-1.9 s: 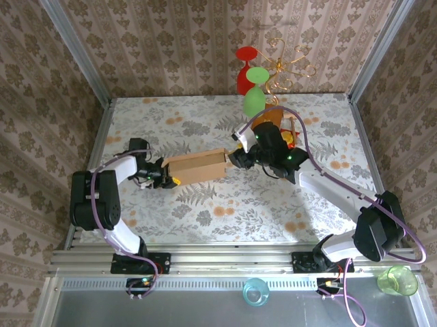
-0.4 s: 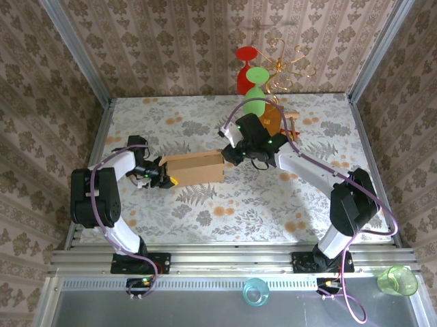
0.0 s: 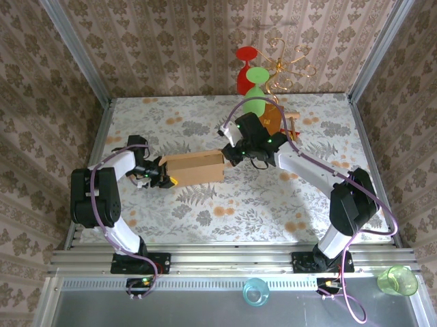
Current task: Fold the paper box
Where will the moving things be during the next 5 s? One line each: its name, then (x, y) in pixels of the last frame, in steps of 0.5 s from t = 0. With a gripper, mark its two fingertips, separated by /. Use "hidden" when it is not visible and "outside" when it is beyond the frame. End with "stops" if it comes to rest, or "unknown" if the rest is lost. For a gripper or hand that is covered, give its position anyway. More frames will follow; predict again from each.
brown cardboard box: (195, 168) (195, 168) (195, 168) (195, 168) (195, 168) (195, 168) (195, 168) (195, 168) (194, 167) (190, 163) (188, 159)
robot's left gripper: (176, 183)/(176, 174) (176, 183)/(176, 174) (176, 182)/(175, 174) (176, 182)/(175, 174) (176, 182)/(175, 174) (176, 182)/(176, 174) (176, 182)/(176, 174) (176, 182)/(176, 174) (177, 182)/(175, 173) (169, 173)/(168, 163) (171, 173)/(169, 161)

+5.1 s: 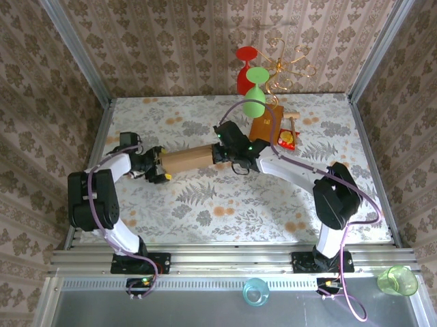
robot's left gripper: (170, 175)/(167, 156) (156, 175)/(152, 153) (135, 154)/(143, 144) (150, 155)/(163, 155) (151, 153)/(164, 155) (156, 152)/(164, 153) (163, 149)/(166, 149) (165, 152)/(167, 152) stops
robot's right gripper: (217, 150)/(217, 150) (216, 144)/(216, 144) (219, 143)/(219, 143) stops

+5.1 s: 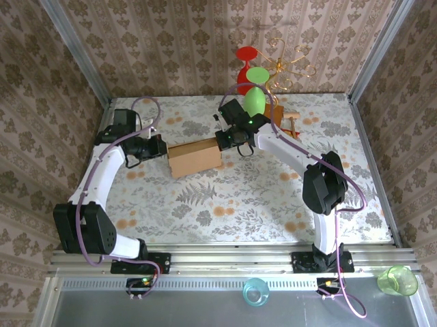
robot's left gripper: (167, 151)/(167, 151) (168, 149)/(168, 149) (168, 154)/(170, 153) (168, 159)/(174, 158) (168, 159)/(172, 159) (169, 159)/(171, 159) stops

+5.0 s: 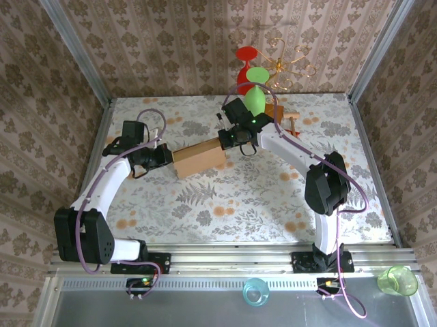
robot's left gripper: (173, 159)/(173, 159) (172, 159)/(172, 159) (173, 158)/(173, 158) (174, 157)/(174, 157) (174, 157)/(174, 157) (174, 157)/(174, 157) (169, 160)/(177, 157) (167, 154)/(171, 148) (172, 154)/(174, 151) stops
robot's right gripper: (223, 141)/(223, 141) (223, 141)/(223, 141) (221, 141)/(229, 140) (222, 138)/(235, 143) (213, 132)/(219, 149) (214, 138)/(217, 151) (215, 137)/(218, 149) (214, 137)/(217, 149) (215, 137)/(217, 148) (216, 136)/(218, 148) (224, 128)/(227, 143)

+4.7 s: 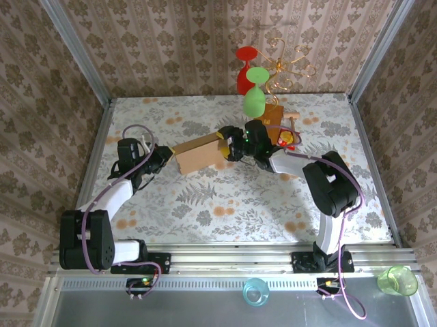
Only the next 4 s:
brown cardboard box: (200, 153) (200, 153) (200, 152) (203, 156) (209, 162) (214, 168) stops
robot's left gripper: (173, 152)/(174, 151) (174, 152)/(174, 151) (174, 152)/(174, 152) (174, 152)/(174, 152) (186, 169)/(187, 168) (180, 174)/(185, 169) (130, 175)/(151, 163) (127, 166)/(151, 164) (126, 158)/(150, 155)
robot's right gripper: (218, 134)/(221, 148) (224, 131)/(227, 144) (224, 135)/(226, 142) (225, 138)/(226, 141) (243, 159)/(245, 163) (261, 163)/(271, 175) (303, 161)/(328, 168) (292, 153)/(316, 153) (292, 151)/(315, 151)

